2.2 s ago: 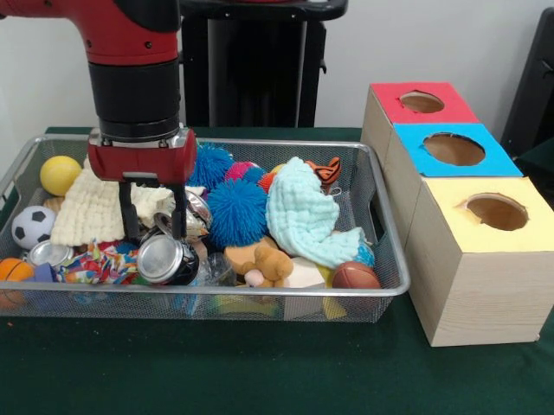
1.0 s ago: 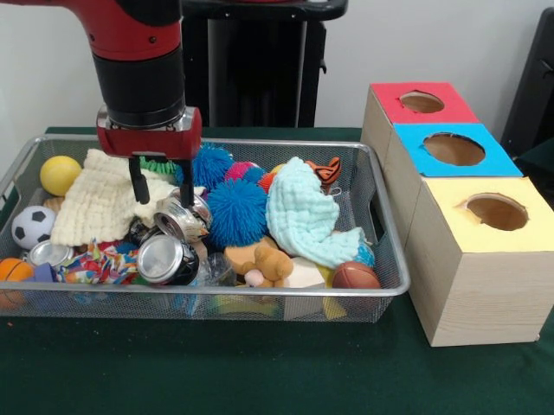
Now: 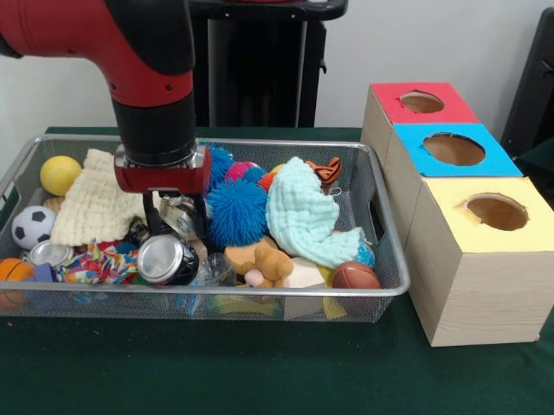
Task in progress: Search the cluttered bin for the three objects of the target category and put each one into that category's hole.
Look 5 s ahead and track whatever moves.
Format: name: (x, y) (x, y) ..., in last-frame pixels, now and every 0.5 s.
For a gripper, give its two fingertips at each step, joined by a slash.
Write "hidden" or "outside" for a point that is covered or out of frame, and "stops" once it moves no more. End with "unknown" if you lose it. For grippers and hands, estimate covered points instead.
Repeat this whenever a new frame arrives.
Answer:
crumpled polka-dot paper: (100, 266) (95, 265) (85, 263) (80, 262) (77, 261) stops
crushed black can: (168, 261) (163, 260) (153, 260) (149, 261) (149, 264) (150, 263) (151, 264) (156, 265) (157, 264) (150, 268) (146, 271)
crushed silver can: (183, 215) (182, 215) (183, 216) (190, 222) (201, 228) (202, 228) (204, 228) (202, 229) (198, 231) (202, 229) (202, 219)
gripper: (189, 235)/(155, 235) (180, 259)/(147, 259) (167, 272)/(133, 271) (162, 274)/(128, 273) (163, 277)/(129, 277) (164, 278)/(130, 277) (167, 279)/(133, 278) (185, 276)/(152, 274) (182, 285)/(151, 283) (182, 282)/(151, 279) (194, 242)/(162, 238)

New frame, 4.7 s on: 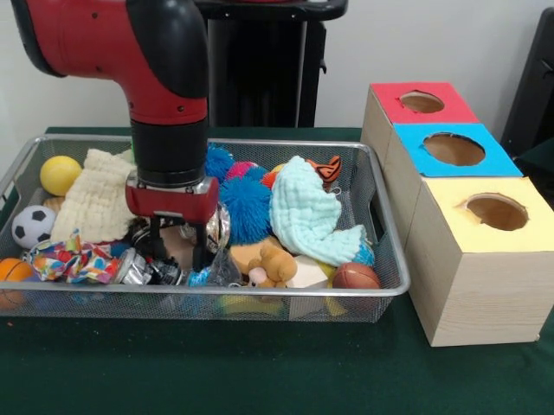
crumpled polka-dot paper: (74, 260) (74, 260) (75, 260) (85, 260) (106, 250) (120, 297) (127, 298) (164, 361) (168, 371) stops
crushed black can: (148, 271) (145, 271) (146, 270) (155, 269) (162, 265) (157, 265) (151, 268) (145, 271) stops
crushed silver can: (204, 227) (201, 214) (201, 222) stops
gripper: (190, 269)/(157, 266) (186, 232)/(153, 227) (143, 250)/(111, 244) (151, 271)/(118, 263) (179, 270)/(144, 263) (178, 279)/(142, 271) (180, 271)/(144, 262) (197, 243)/(161, 234) (194, 242)/(158, 232) (188, 260)/(153, 250) (194, 274)/(160, 264)

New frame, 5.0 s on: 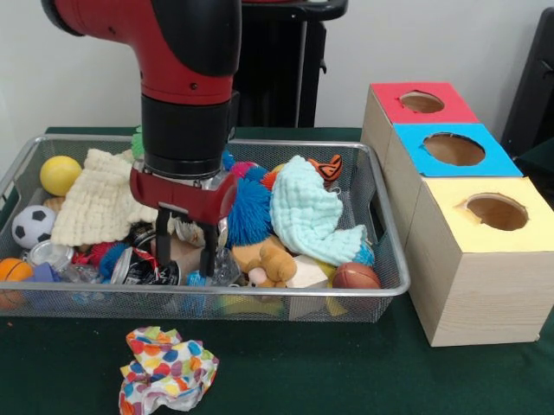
crushed silver can: (202, 224) (202, 224) (202, 224) (202, 224) (202, 225) (202, 226) (202, 224) (200, 228) (199, 233) stops
gripper: (193, 274)/(160, 264) (199, 285)/(167, 274) (199, 284)/(167, 273) (200, 283)/(169, 273) (205, 280)/(174, 270) (222, 266)/(192, 256) (222, 266)/(193, 257) (195, 291)/(167, 281) (191, 298)/(162, 287) (191, 298)/(171, 291) (192, 294)/(172, 287)

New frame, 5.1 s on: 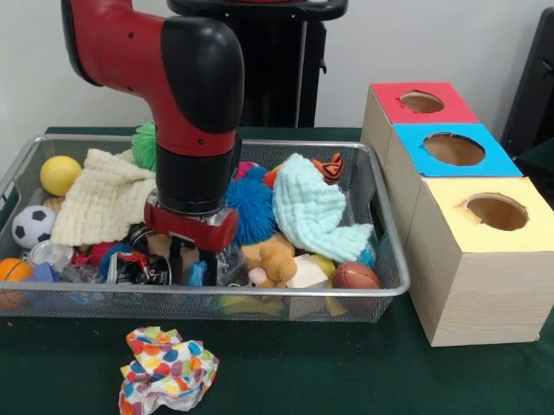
clear plastic bottle with blue label: (212, 271) (227, 241) (240, 218) (264, 180) (320, 124) (363, 90) (382, 86) (412, 86) (439, 84) (449, 95) (448, 112)
gripper: (194, 290)/(174, 282) (210, 256)/(188, 249) (224, 233)/(200, 226) (244, 197)/(219, 189) (307, 132)/(279, 124) (350, 97)/(323, 89) (365, 97)/(340, 90) (396, 97)/(372, 90) (423, 96)/(399, 89) (431, 106)/(408, 99) (431, 124)/(410, 118)

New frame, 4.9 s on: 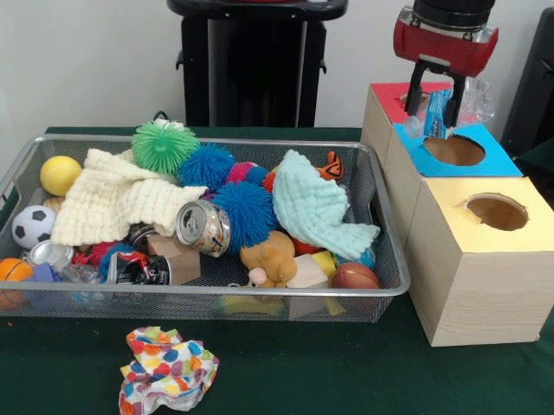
clear plastic bottle with blue label: (449, 111) (441, 117) (434, 126) (432, 129) (435, 132) hidden hidden hidden hidden hidden hidden
gripper: (431, 124)/(410, 117) (421, 128)/(401, 121) (423, 132)/(392, 121) (421, 135)/(391, 124) (427, 122)/(397, 111) (449, 105)/(416, 96) (460, 106)/(427, 97) (381, 131)/(348, 118) (257, 153)/(227, 137) (169, 169)/(141, 152) (141, 208)/(112, 193)

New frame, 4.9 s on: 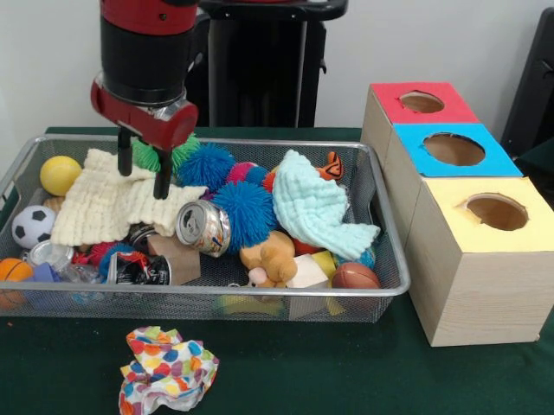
gripper: (148, 194)/(119, 178) (133, 237)/(104, 223) (132, 251)/(104, 238) (134, 256)/(106, 245) (129, 258)/(100, 247) (115, 256)/(86, 245) (113, 260)/(83, 249) (112, 278)/(81, 267) (101, 280)/(71, 269) (95, 283)/(66, 273) (93, 286)/(65, 276)

